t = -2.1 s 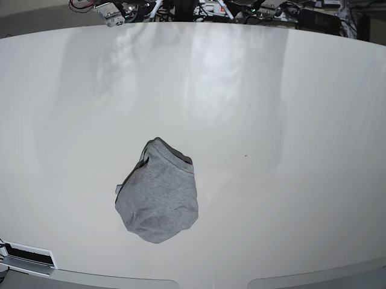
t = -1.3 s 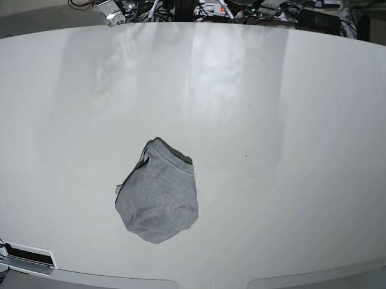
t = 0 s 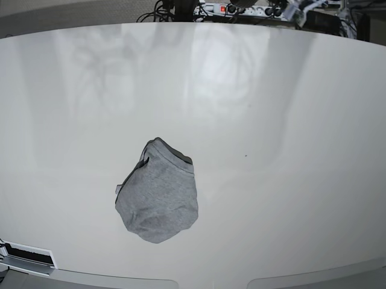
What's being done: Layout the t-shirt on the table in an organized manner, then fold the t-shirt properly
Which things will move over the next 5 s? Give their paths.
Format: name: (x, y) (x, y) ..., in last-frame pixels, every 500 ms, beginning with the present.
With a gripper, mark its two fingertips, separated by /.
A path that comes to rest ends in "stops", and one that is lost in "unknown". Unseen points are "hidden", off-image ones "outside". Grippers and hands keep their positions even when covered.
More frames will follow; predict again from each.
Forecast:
gray t-shirt: (159, 193) (159, 193) (159, 193) (159, 194) (162, 196) (171, 192) (151, 193) (126, 207) (60, 216) (128, 206) (209, 198)
robot's left gripper: outside (315, 91)/(315, 91) (317, 112)/(317, 112) (300, 135)/(300, 135) (294, 143)/(294, 142) (294, 139)/(294, 139) (293, 131)/(293, 131) (294, 131)/(294, 131) (292, 131)/(291, 131) stops
robot's right gripper: outside (108, 72)/(107, 73) (184, 137)/(167, 151) (186, 161)/(169, 174) (167, 190)/(164, 192) (139, 261)/(135, 263) outside (232, 258)/(230, 262) outside (234, 234)/(232, 239) outside

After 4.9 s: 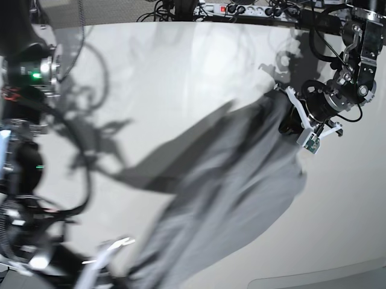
gray t-shirt: (228, 197) (135, 202) (154, 208) (139, 186) (131, 181) (131, 178) (131, 178) (131, 178) (131, 180) (128, 183) (121, 171)
robot's left gripper: (290, 129)/(290, 129) (290, 130)/(290, 129) (293, 128)/(293, 128) (296, 127)/(296, 127) stops
robot's right gripper: outside (84, 265)/(81, 267) outside (60, 223)/(58, 226) (18, 209)/(14, 210) (94, 216)/(71, 235) (201, 159)/(178, 189) (189, 135)/(167, 157) (163, 154)/(162, 155) (117, 217)/(115, 219) (52, 134)/(50, 136)

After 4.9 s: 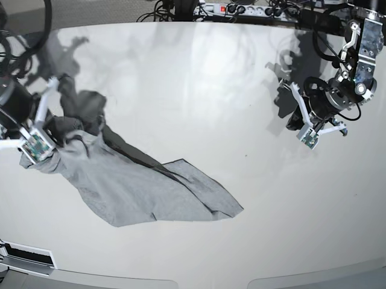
gray t-shirt: (124, 179) (108, 140) (102, 123) (103, 123) (102, 123) (103, 127) (105, 133) (105, 134) (104, 132) stops
robot's left gripper: (298, 127)/(298, 127) (299, 130)/(299, 130) (288, 156)/(278, 146) (249, 180)/(233, 163) (229, 176)/(213, 163) (224, 179)/(223, 179) (252, 219)/(252, 219) (243, 187)/(234, 180) (224, 181)/(210, 172) (226, 189)/(213, 183) (213, 180)/(200, 173)
robot's right gripper: (65, 148)/(63, 150) (34, 61)/(33, 63) (29, 49)/(27, 52) (32, 56)/(30, 58) (32, 58)/(30, 60) (31, 67)/(29, 70) (12, 122)/(9, 124) (13, 114)/(11, 116) (24, 97)/(22, 98) stops

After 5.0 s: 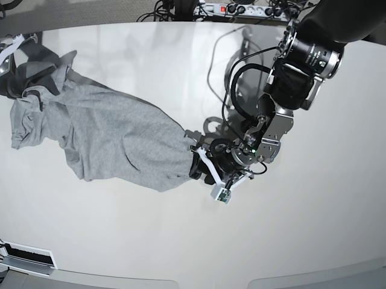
gray t-shirt: (103, 132) (103, 132) (109, 138) (121, 178) (139, 241) (149, 196) (156, 164) (156, 157) (155, 160) (159, 131) (167, 114)
robot's left gripper: (213, 180)/(200, 173) (204, 183)/(202, 183) (229, 206)/(227, 205) (267, 288)/(265, 287) outside (272, 235)/(271, 234) (250, 140)/(249, 140) (272, 131)/(271, 131) (282, 146)/(282, 145) (290, 89)/(289, 88) (302, 79)/(295, 69)
robot's right gripper: (24, 97)/(22, 98) (25, 99)/(23, 100) (12, 118)/(10, 119) outside outside (18, 183)/(17, 184) (39, 114)/(38, 115) (38, 96)/(37, 97) (26, 100)/(25, 101) (30, 61)/(29, 63) (39, 56)/(23, 76)

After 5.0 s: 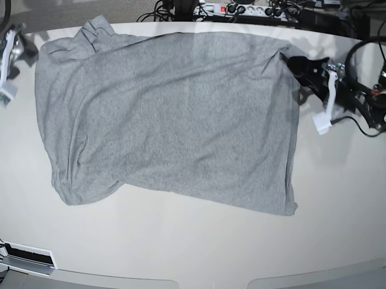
gray t-shirt: (167, 114) (167, 114) (167, 114) (167, 114) (167, 118) (167, 123) (167, 128) stops
robot's left gripper: (302, 79)/(295, 69) (319, 164)/(309, 157) (293, 155)/(281, 150) (295, 152)/(282, 148) (296, 150)/(284, 144) (296, 154)/(283, 150) (290, 153)/(289, 153) (300, 155)/(300, 155) (300, 155)/(300, 155) (303, 146)/(303, 145) (300, 130)/(300, 130)
robot's right gripper: (39, 56)/(23, 76) (39, 144)/(19, 158) (66, 206)/(50, 203) (90, 187)/(72, 181) (75, 203)/(74, 203) (55, 188)/(43, 186) (73, 185)/(72, 186) (57, 177)/(56, 178) (45, 144)/(44, 145) (44, 136)/(42, 137) (53, 113)/(42, 115)

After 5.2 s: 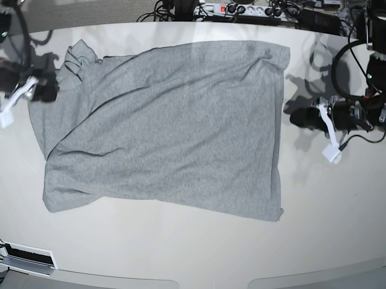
gray t-shirt: (167, 128) (167, 128) (166, 127) (165, 126) (164, 125) (163, 124) (160, 121) (160, 120) (160, 120) (160, 119) (162, 113)
robot's left gripper: (299, 121)/(298, 121) (299, 120)/(299, 119) (299, 120)/(298, 120) (299, 120)/(298, 120) (299, 120)/(298, 120) (299, 119)/(299, 119) (299, 117)/(299, 117) (308, 129)/(307, 129) (243, 133)/(243, 133) (225, 111)/(225, 111) (253, 69)/(252, 68)
robot's right gripper: (57, 101)/(45, 102) (71, 77)/(59, 78) (84, 81)/(67, 83) (76, 74)/(74, 75) (70, 65)/(69, 65) (49, 36)/(48, 36) (44, 13)/(43, 13) (47, 53)/(43, 56) (72, 115)/(71, 116) (89, 106)/(88, 107) (86, 61)/(86, 61)

